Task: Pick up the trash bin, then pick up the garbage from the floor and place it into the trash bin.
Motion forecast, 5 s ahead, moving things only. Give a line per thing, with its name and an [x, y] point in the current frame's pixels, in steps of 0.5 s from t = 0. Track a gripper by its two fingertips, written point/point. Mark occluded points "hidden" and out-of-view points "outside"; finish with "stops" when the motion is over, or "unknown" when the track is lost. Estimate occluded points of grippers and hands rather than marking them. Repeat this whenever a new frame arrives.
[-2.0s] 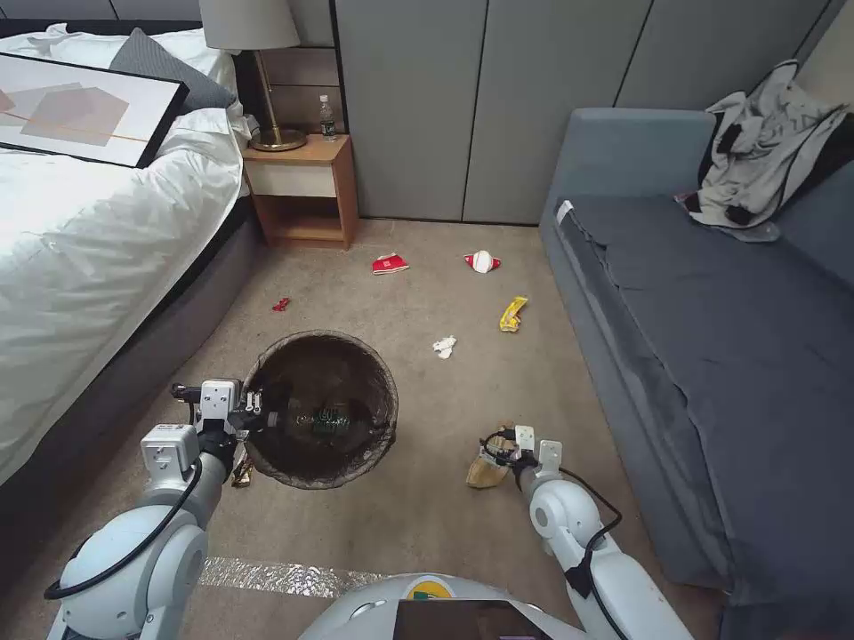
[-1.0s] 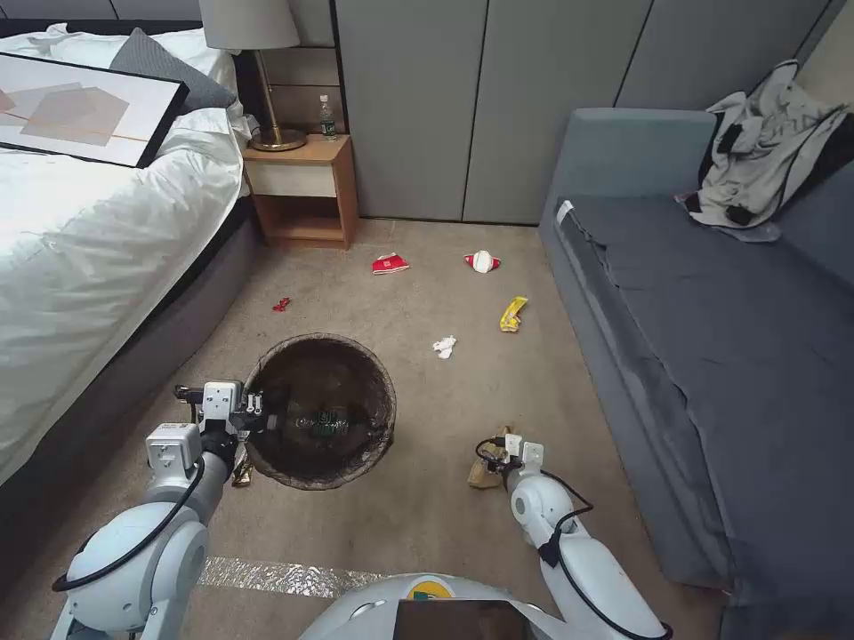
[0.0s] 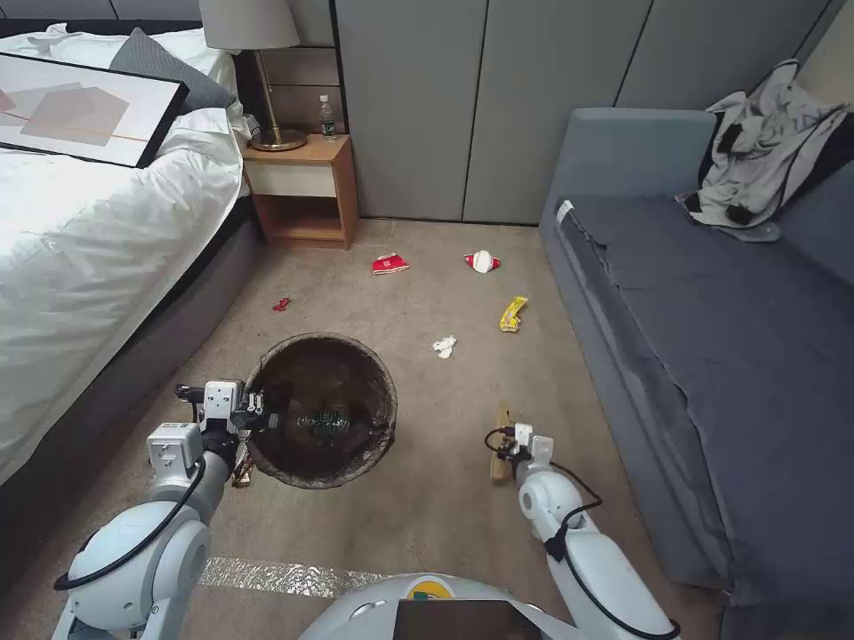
brown paper bag: [502, 445] [482, 385] [463, 325] [382, 329] [331, 372] [327, 407] [339, 444] [338, 443] [336, 442] stops
robot's right gripper: [504, 442]/[504, 442] [517, 376]/[517, 376] [466, 326]/[465, 326] [398, 328]/[398, 329] [355, 363]/[355, 363] [350, 377]/[337, 391] [369, 352]/[331, 392] [437, 301]/[390, 331] [528, 310]/[476, 325] [593, 354]/[534, 357] [607, 385]/[546, 388]

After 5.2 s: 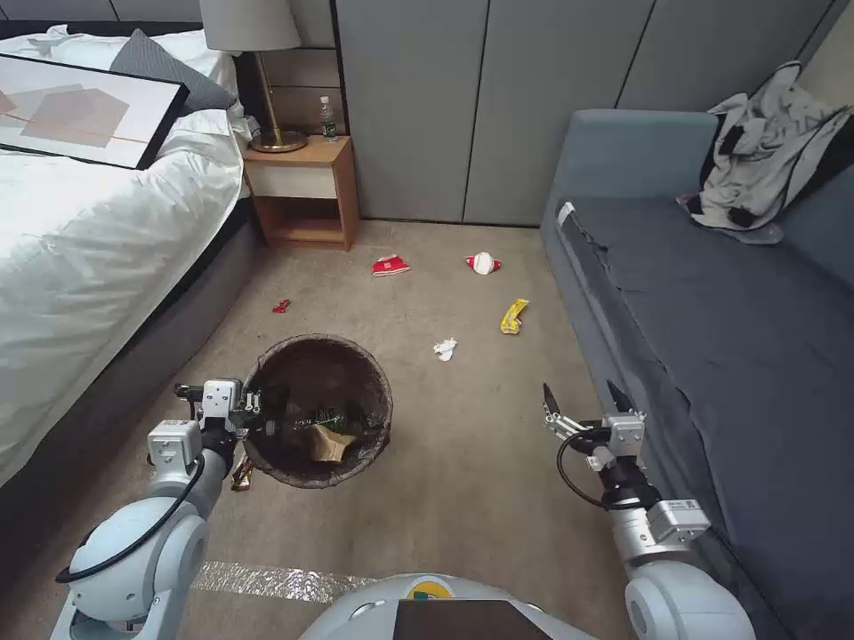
crumpled white tissue: [444, 349] [447, 370] [449, 394] [452, 420] [454, 445] [455, 460] stops
yellow snack wrapper: [514, 316] [519, 333] [526, 353] [532, 374] [538, 395] [542, 407] stops
robot's right gripper: [606, 385]/[546, 387] [603, 385]/[544, 387] [598, 384]/[539, 387] [595, 384]/[537, 386] [592, 384]/[534, 386] [571, 380]/[517, 386] [522, 384]/[481, 402] [497, 418]/[463, 440] [486, 443]/[453, 463] [477, 446]/[445, 465] [470, 445]/[438, 463]

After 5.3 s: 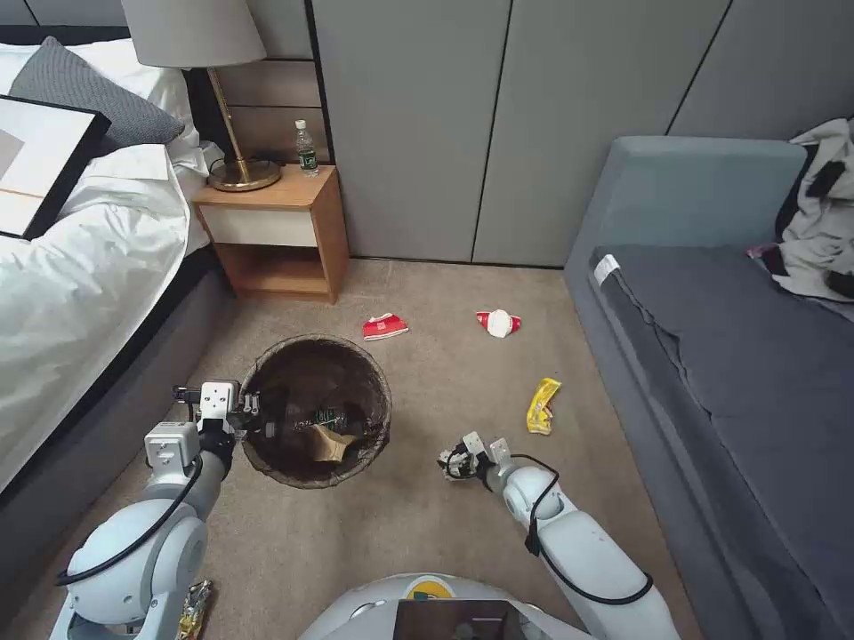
crumpled white tissue: [455, 460] [455, 460] [456, 460] [457, 459] [458, 457] [462, 443] [474, 380] [427, 381] [381, 382] [335, 383] [341, 401]
robot's right gripper: [469, 447]/[437, 465] [471, 452]/[440, 469] [472, 456]/[441, 473] [468, 454]/[446, 466] [457, 460]/[453, 462] [459, 440]/[458, 440] [469, 374]/[469, 374] [424, 332]/[424, 333] [355, 360]/[354, 360] [332, 383]/[330, 386] [340, 368]/[318, 399]

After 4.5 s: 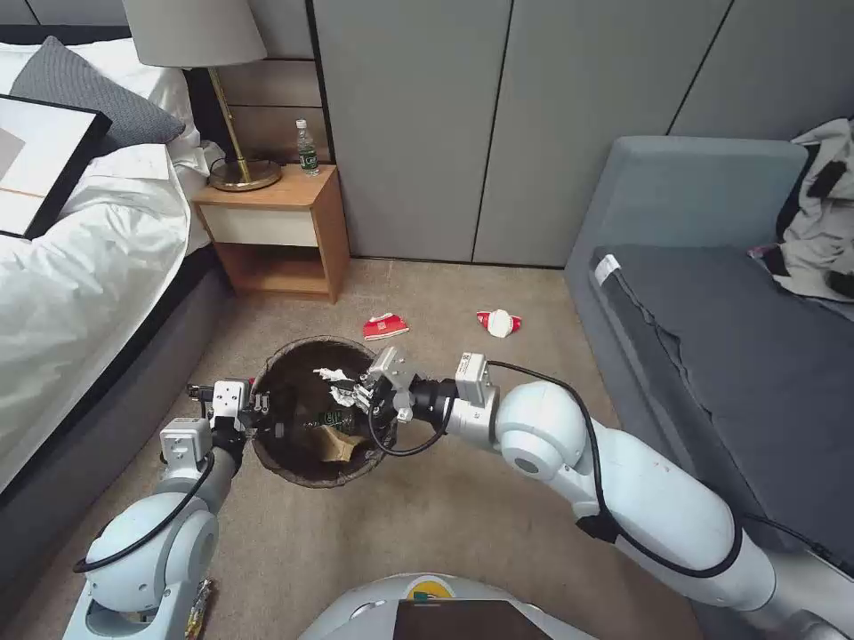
crumpled white tissue: [335, 383] [341, 401] [345, 412] stops
yellow snack wrapper: hidden hidden hidden [542, 407] [542, 407] [542, 407] [542, 407] [540, 406] [533, 403] [525, 400] [517, 397]
robot's right gripper: [332, 383]/[330, 386] [340, 368]/[318, 399] [351, 350]/[313, 404] [395, 286]/[350, 329] [458, 289]/[411, 320] [544, 302]/[492, 318] [608, 341]/[549, 345] [623, 376]/[561, 376] [633, 375]/[569, 373] [630, 375]/[567, 374] [622, 375]/[560, 374]

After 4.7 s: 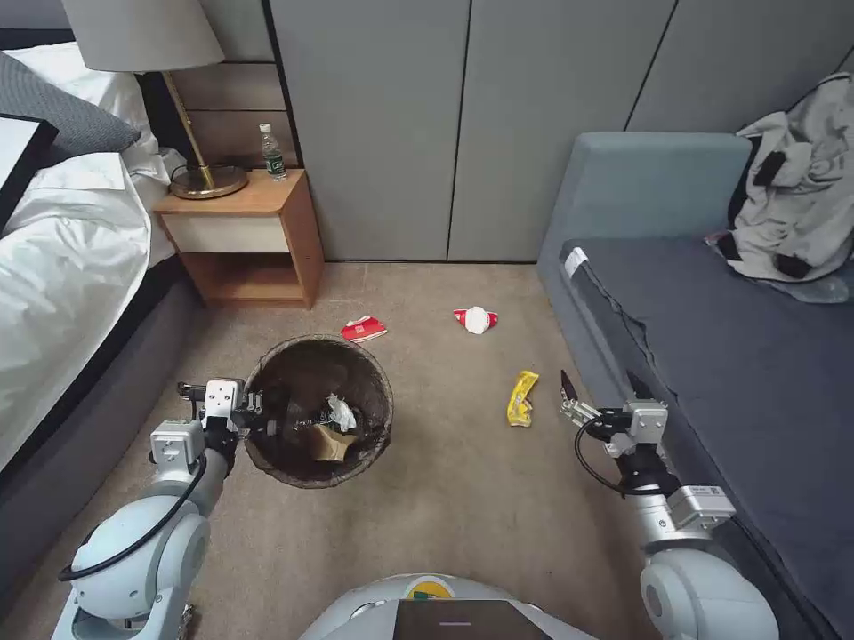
yellow snack wrapper: [522, 399] [514, 396] [514, 403] [515, 411] [517, 420] [520, 433] [524, 447] [526, 455] stops
robot's right gripper: [627, 375]/[565, 374] [620, 374]/[558, 374] [618, 375]/[557, 375] [615, 376]/[555, 375] [612, 376]/[552, 376] [610, 376]/[550, 376] [607, 376]/[548, 377] [600, 383]/[542, 384] [585, 429]/[534, 421] [566, 450]/[522, 437] [558, 458]/[516, 445]

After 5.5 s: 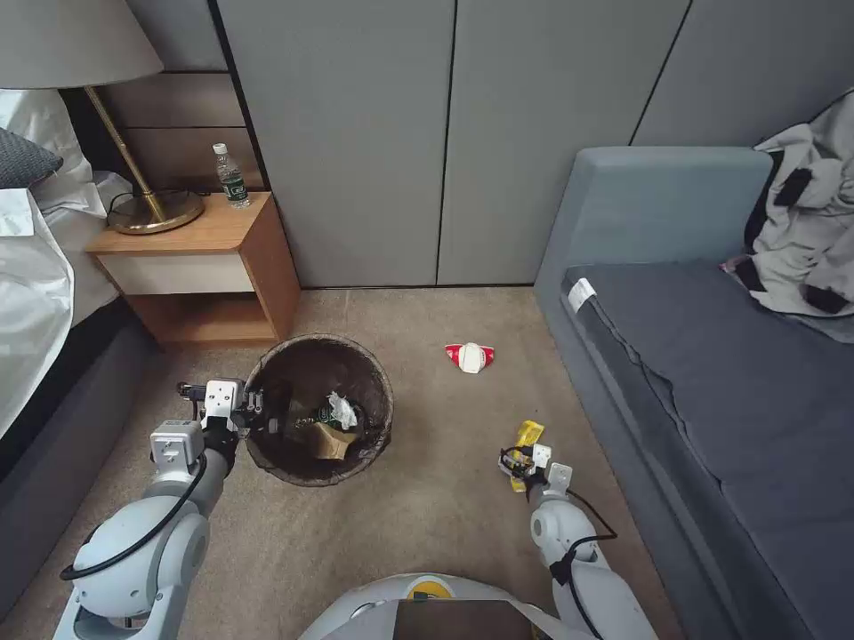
yellow snack wrapper: [526, 456] [526, 456] [523, 455] [520, 455] [540, 433] [528, 348] [432, 307] [374, 324] [330, 359] [323, 391] [324, 409]
robot's right gripper: [542, 464]/[503, 452] [540, 462]/[502, 449] [529, 457]/[505, 448] [519, 454]/[514, 452] [538, 426]/[538, 426] [519, 339]/[519, 339] [435, 306]/[435, 306] [370, 329]/[369, 329] [332, 364]/[332, 364] [324, 386]/[319, 391] [333, 367]/[301, 394]

